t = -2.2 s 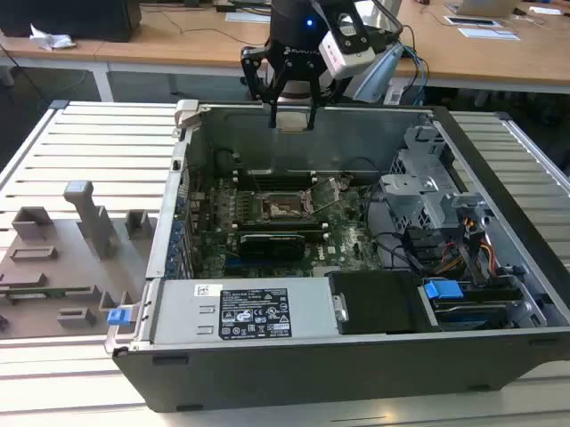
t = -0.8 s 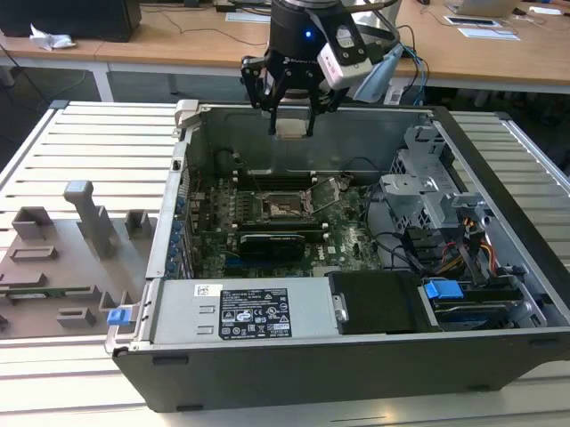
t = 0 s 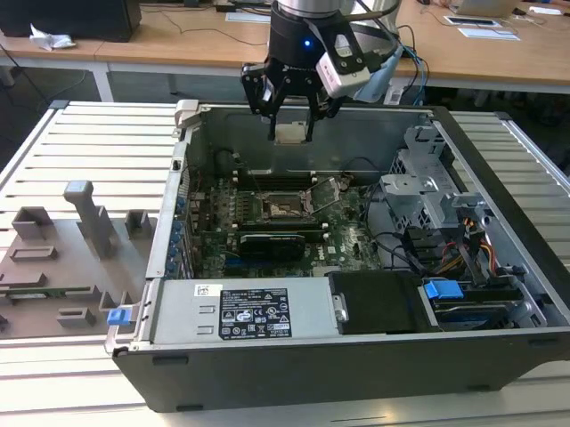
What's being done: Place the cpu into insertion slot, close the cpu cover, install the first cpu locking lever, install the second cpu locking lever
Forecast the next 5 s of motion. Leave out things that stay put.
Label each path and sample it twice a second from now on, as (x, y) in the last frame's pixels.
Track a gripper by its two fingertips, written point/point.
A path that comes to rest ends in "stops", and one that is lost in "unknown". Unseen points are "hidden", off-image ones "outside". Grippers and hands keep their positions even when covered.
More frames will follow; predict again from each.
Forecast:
silver square CPU: (290, 134) (290, 137) (289, 140) (289, 142) (289, 145) (289, 148) (289, 151) (289, 152) (288, 155) stops
gripper: (305, 140)/(274, 139) (305, 143)/(274, 142) (304, 146)/(274, 145) (304, 148)/(274, 147) (304, 151)/(274, 150) (304, 153)/(274, 152) (303, 156)/(274, 155) (303, 158)/(274, 157) (303, 160)/(274, 159) stops

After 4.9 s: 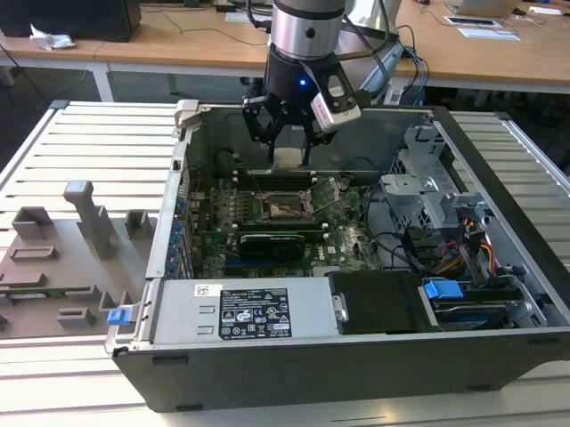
silver square CPU: (288, 158) (288, 160) (288, 162) (287, 164) (288, 166) (292, 166) (295, 167) (296, 169) (297, 171) stops
gripper: (302, 163)/(273, 163) (302, 165)/(273, 165) (302, 167)/(273, 166) (302, 169)/(273, 168) (301, 171)/(273, 170) (306, 171)/(278, 171) (310, 172)/(282, 172) (312, 177)/(284, 176) stops

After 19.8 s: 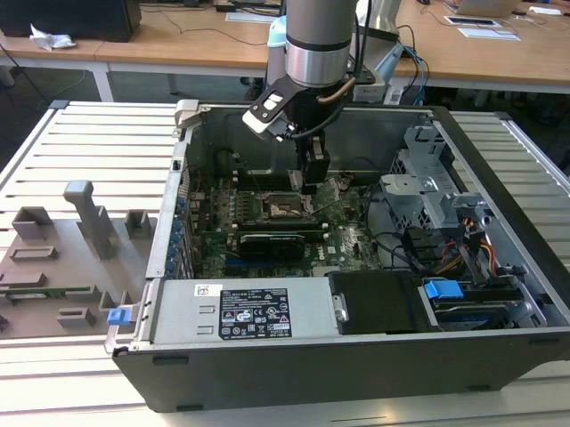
silver square CPU: (303, 180) (300, 180) (298, 181) (296, 183) (294, 185) (291, 184) (289, 188) (287, 192) (285, 195) (285, 197) (284, 200)
gripper: (309, 194)/(304, 175) (307, 194)/(302, 175) (304, 194)/(299, 175) (301, 197)/(297, 178) (299, 199)/(295, 180) (296, 198)/(292, 179) (293, 200)/(290, 182) (291, 204)/(288, 186) (289, 208)/(286, 190) (287, 212)/(284, 194) (287, 214)/(284, 196)

